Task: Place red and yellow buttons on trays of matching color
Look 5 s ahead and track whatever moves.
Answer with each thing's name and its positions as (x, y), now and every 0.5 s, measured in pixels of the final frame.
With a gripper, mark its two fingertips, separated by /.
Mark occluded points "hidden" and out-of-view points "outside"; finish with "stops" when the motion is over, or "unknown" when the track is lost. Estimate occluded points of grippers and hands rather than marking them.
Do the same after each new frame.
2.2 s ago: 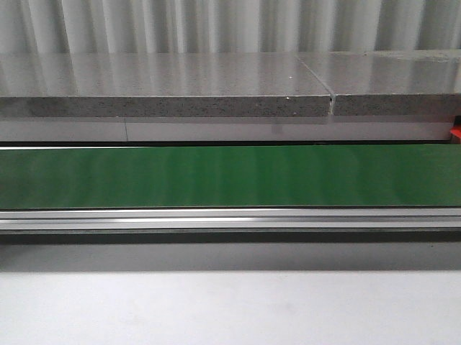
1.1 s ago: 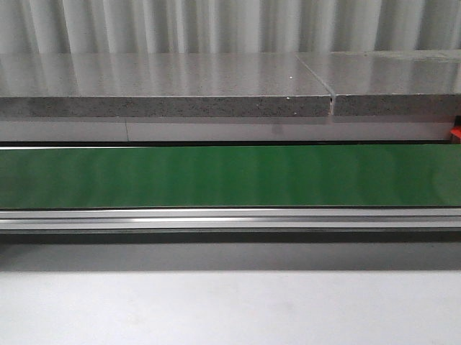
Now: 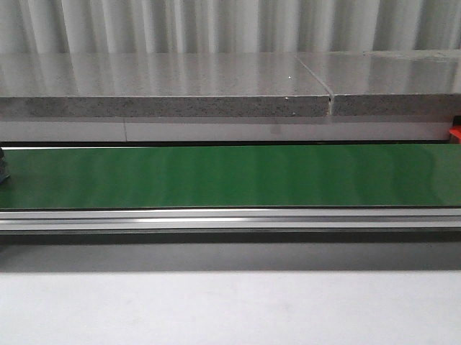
red push button: (2, 164) (11, 152) (26, 149) (48, 149) (76, 149) (100, 149) (122, 148) (145, 148) (169, 148) (191, 148) (215, 148)

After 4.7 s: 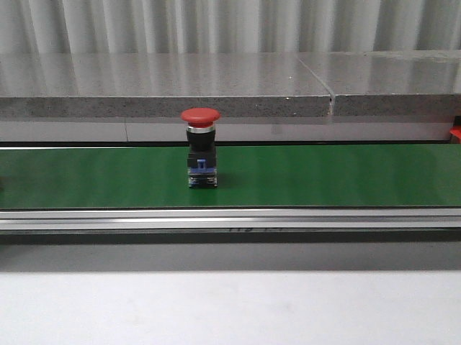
red push button: (201, 148) (225, 148) (249, 148) (273, 147) (295, 147) (315, 141) hidden hidden hidden hidden hidden
yellow push button: hidden (9, 152) (18, 151) (37, 150) (58, 150) (81, 150) (104, 150) (127, 149) (151, 149) (174, 149) (197, 149)
robot's right gripper: outside outside outside (360, 53)/(401, 55) (286, 100)/(326, 101) (301, 130)/(323, 127) (398, 40)/(423, 41) outside outside outside outside

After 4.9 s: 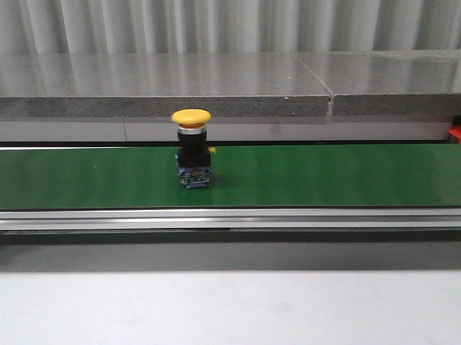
yellow push button: (193, 149) (215, 149) (237, 148) (261, 148) (284, 148) (307, 147) (324, 125) (402, 82) hidden hidden hidden
robot's right gripper: outside outside outside outside/(443, 3) (311, 38)/(354, 44) (291, 125)/(330, 122) (302, 122)/(327, 120) (369, 50)/(402, 53) outside outside outside

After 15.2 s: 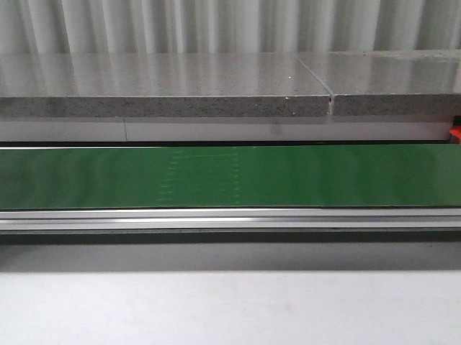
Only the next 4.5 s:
yellow push button: hidden hidden hidden hidden (18, 149) (30, 149) (51, 149) (75, 148) (97, 148) (119, 148)

